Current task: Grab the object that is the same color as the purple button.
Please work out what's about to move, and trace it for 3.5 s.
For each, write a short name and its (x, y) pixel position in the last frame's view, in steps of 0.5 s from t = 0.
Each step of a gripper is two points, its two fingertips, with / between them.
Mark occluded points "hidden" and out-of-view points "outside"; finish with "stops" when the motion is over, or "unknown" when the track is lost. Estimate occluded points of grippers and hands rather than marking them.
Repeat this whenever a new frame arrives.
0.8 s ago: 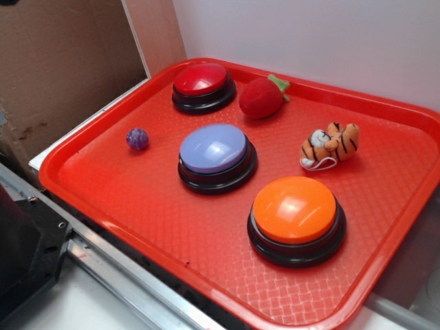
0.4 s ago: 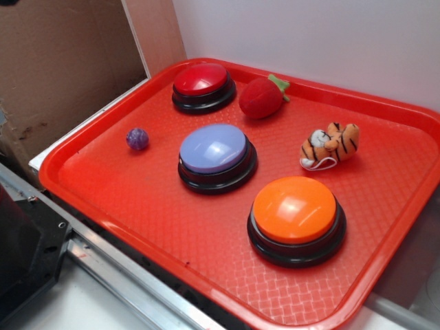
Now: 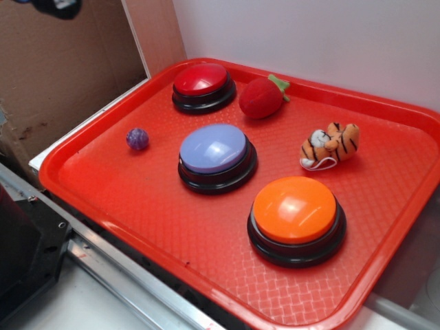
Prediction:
small purple ball: (137, 139) (137, 139) (137, 139) (137, 139) (137, 139) (137, 139) (123, 101) (60, 32)
robot's right gripper: (33, 1)/(71, 11) (113, 54)/(147, 67) (112, 88)/(143, 102) (99, 98)/(127, 112) (119, 124)/(144, 140) (129, 139)/(149, 153) (123, 117)/(141, 128) (67, 47)/(90, 55)

